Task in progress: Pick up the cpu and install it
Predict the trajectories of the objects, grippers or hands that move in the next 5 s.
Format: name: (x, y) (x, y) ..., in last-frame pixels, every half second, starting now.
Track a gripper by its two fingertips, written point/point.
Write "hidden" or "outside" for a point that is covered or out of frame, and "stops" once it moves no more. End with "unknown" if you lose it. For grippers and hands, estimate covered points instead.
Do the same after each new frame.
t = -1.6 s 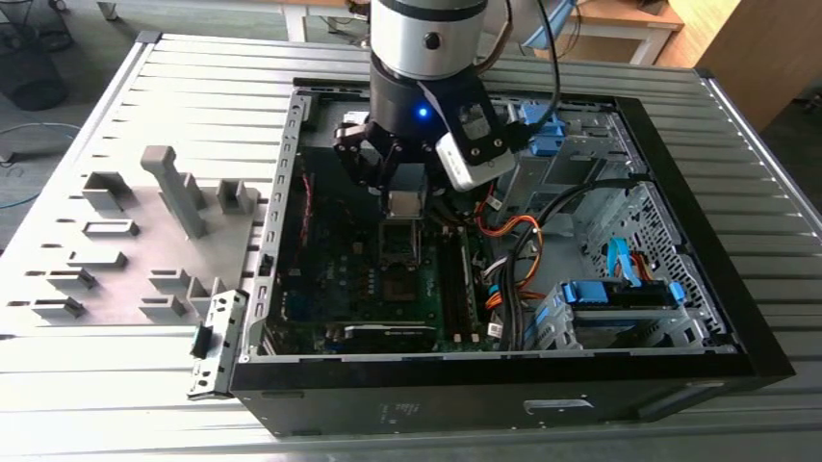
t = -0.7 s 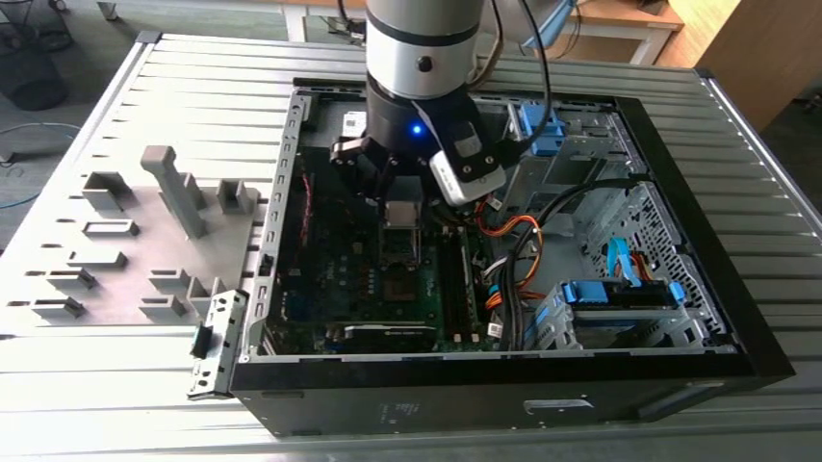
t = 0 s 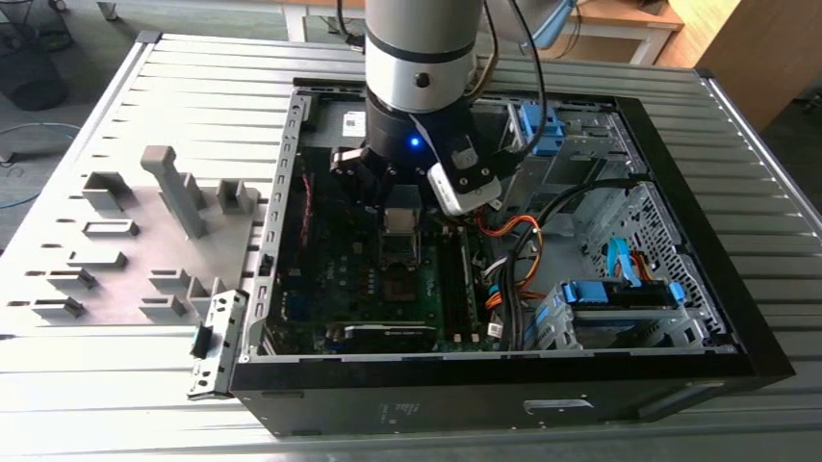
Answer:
square silver CPU: (399, 221) (399, 225) (398, 229) (398, 231) (398, 234) (398, 237) (398, 240) (398, 243) (398, 246) stops
gripper: (422, 224)/(388, 225) (422, 229)/(388, 230) (421, 232)/(388, 233) (421, 235)/(388, 235) (421, 237)/(388, 238) (421, 240)/(388, 241) (421, 244)/(388, 244) (421, 248)/(388, 249) stops

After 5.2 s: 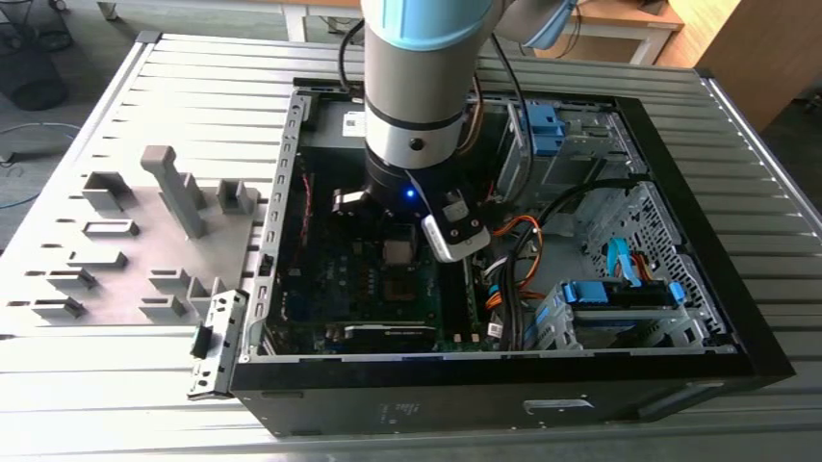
square silver CPU: (398, 253) (398, 257) (398, 262) (398, 266) (398, 269) (398, 271) (399, 274) stops
gripper: (421, 256)/(389, 256) (420, 261)/(389, 262) (420, 268)/(389, 268) (421, 272)/(389, 272) (421, 273)/(390, 273) (421, 275)/(390, 275) (421, 278)/(390, 278) stops

